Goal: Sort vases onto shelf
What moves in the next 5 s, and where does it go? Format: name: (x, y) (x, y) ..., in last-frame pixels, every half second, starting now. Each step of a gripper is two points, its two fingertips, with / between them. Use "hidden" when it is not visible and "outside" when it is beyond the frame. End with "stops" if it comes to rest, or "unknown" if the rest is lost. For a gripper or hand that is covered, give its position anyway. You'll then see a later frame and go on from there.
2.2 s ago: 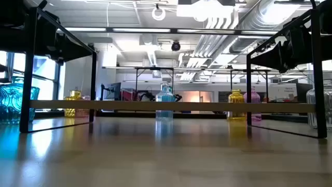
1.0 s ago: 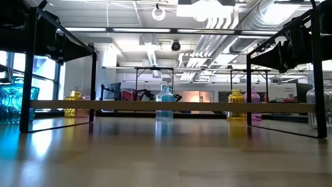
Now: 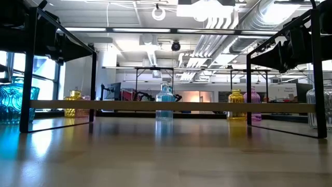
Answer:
robot's right gripper: (250, 62)/(250, 62) (250, 62)/(250, 62) (250, 62)/(250, 62) (250, 62)/(250, 62) (250, 62)/(250, 62) (250, 35)/(250, 35) (230, 31)/(230, 31) (251, 31)/(253, 35) (310, 46)/(314, 52) outside outside/(331, 89)

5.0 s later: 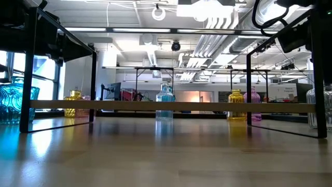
wide clear ribbed glass vase: (322, 106) (322, 106) (324, 103) (327, 94) (331, 85) (290, 70) (249, 55) (224, 51) (224, 64) (229, 77) (231, 79)
robot's right gripper: outside/(331, 89) outside/(331, 95) outside outside outside (286, 50)/(289, 50) (256, 45)/(258, 45) (219, 34)/(219, 36) (229, 45)/(228, 49) (234, 58)/(231, 61) (238, 61)/(235, 65)

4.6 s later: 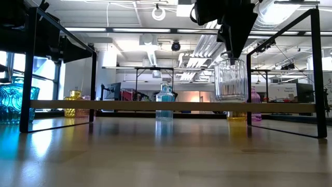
robot's left gripper: (92, 54)/(92, 54) (92, 54)/(92, 54) (92, 54)/(92, 54) (92, 53)/(92, 53) (92, 53)/(92, 53) (92, 53)/(92, 53) (92, 53)/(92, 53) (92, 51)/(92, 51) (92, 51)/(92, 51) (92, 51)/(92, 51) (92, 45)/(92, 44)
robot's right gripper: (236, 59)/(233, 63) (238, 61)/(234, 65) (237, 62)/(234, 65) (237, 62)/(234, 65) (238, 62)/(235, 65) (238, 62)/(235, 65) (240, 60)/(235, 66) (248, 60)/(241, 66) (236, 36)/(231, 45) (212, 30)/(211, 34) (160, 37)/(160, 37)

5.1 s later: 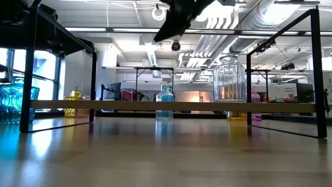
tall clear ribbed glass vase: (164, 102) (164, 102) (164, 102) (164, 102) (164, 102) (165, 101) (165, 99) (188, 67) (203, 66) (216, 72) (221, 78)
robot's right gripper: (154, 42)/(154, 42) (158, 57)/(159, 57) (160, 65)/(167, 67) (162, 77)/(170, 78) (158, 87)/(165, 88) (159, 89)/(162, 90) (160, 83)/(163, 83) (182, 49)/(184, 51) (201, 42)/(202, 44) (207, 54)/(208, 56) (212, 62)/(213, 64)

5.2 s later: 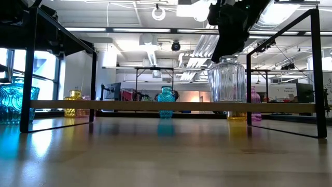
wide clear ribbed glass vase: (229, 80) (229, 80) (229, 80) (230, 80) (232, 80) (232, 80) (232, 80) (235, 80) (244, 79) (242, 78) (238, 75)
robot's right gripper: (212, 62)/(213, 64) (215, 62)/(216, 65) (219, 65)/(221, 68) (226, 65)/(228, 69) (223, 52)/(225, 58) (227, 30)/(227, 37) (232, 51)/(231, 52) (234, 62)/(234, 62) (240, 64)/(240, 64) stops

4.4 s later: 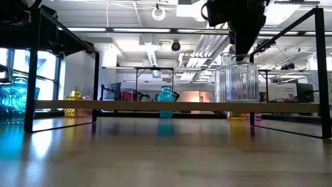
wide clear ribbed glass vase: (242, 79) (238, 76) (235, 73) (233, 72) (235, 75) (240, 79) (239, 80) (236, 80) (239, 81) stops
robot's right gripper: (239, 63)/(239, 63) (239, 63)/(239, 64) (233, 59)/(233, 60) (234, 54)/(233, 56) (234, 56)/(234, 57) (238, 63)/(238, 63) (236, 62)/(236, 62) (234, 62)/(234, 62) (238, 63)/(238, 63) (233, 54)/(233, 54) (214, 42)/(214, 42)

